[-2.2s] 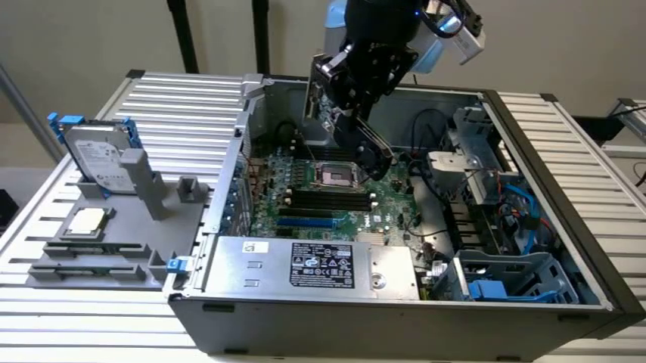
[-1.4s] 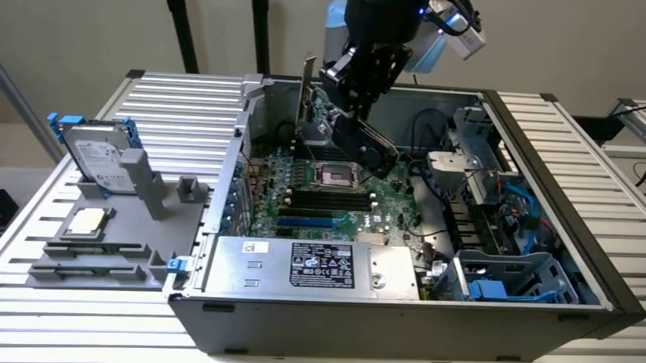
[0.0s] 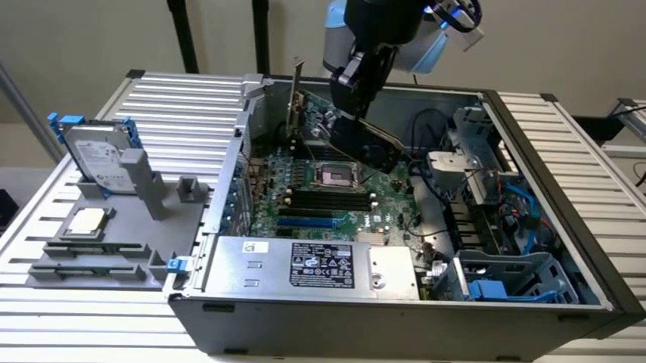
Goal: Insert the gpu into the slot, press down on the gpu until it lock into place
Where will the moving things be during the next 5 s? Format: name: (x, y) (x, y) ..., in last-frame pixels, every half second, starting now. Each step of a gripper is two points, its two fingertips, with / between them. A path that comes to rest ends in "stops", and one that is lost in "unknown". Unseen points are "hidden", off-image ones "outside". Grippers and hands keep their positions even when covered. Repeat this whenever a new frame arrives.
graphics card: (344, 131) (344, 131) (343, 131) (343, 131) (345, 132) (347, 133) (349, 134) (346, 136) (342, 139) (337, 141) (332, 145)
gripper: (353, 122)/(348, 128) (352, 121)/(348, 128) (352, 121)/(348, 128) (352, 120)/(349, 128) (351, 120)/(349, 127) (353, 119)/(351, 127) (356, 121)/(356, 129) (356, 123)/(356, 131) (354, 126)/(354, 134) (348, 129)/(348, 138) (340, 134)/(340, 143)

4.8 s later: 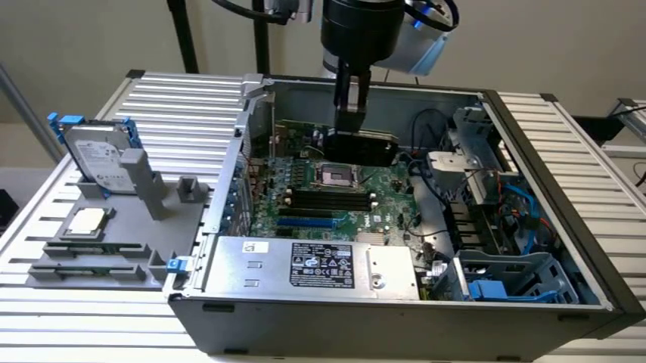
graphics card: (334, 143) (330, 149) (328, 155) (327, 161) (326, 166) (325, 171) (324, 176) (324, 180) (324, 184) (323, 188) (321, 189)
gripper: (342, 132)/(342, 140) (338, 137)/(337, 146) (336, 144)/(336, 152) (335, 149)/(335, 158) (334, 155)/(333, 164) (333, 161)/(332, 170) (332, 166)/(332, 175) (332, 170)/(331, 179) (331, 173)/(331, 182) (330, 176)/(330, 185) (329, 178)/(328, 187)

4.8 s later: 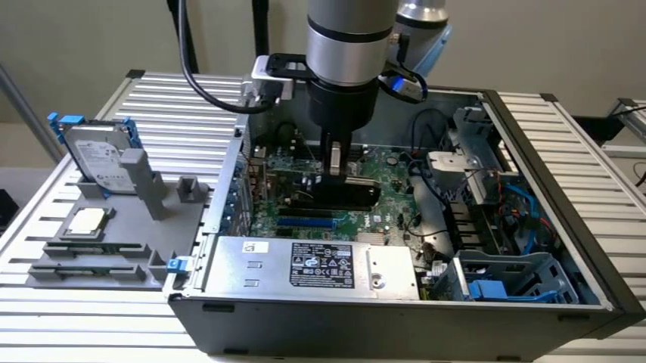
graphics card: (322, 189) (319, 190) (316, 192) (313, 193) (311, 195) (308, 196) (306, 197) stops
gripper: (329, 178)/(329, 187) (327, 179)/(327, 188) (324, 181)/(323, 190) (320, 182)/(320, 191) (318, 184)/(318, 193) (317, 185)/(316, 194) (315, 187)/(315, 196) stops

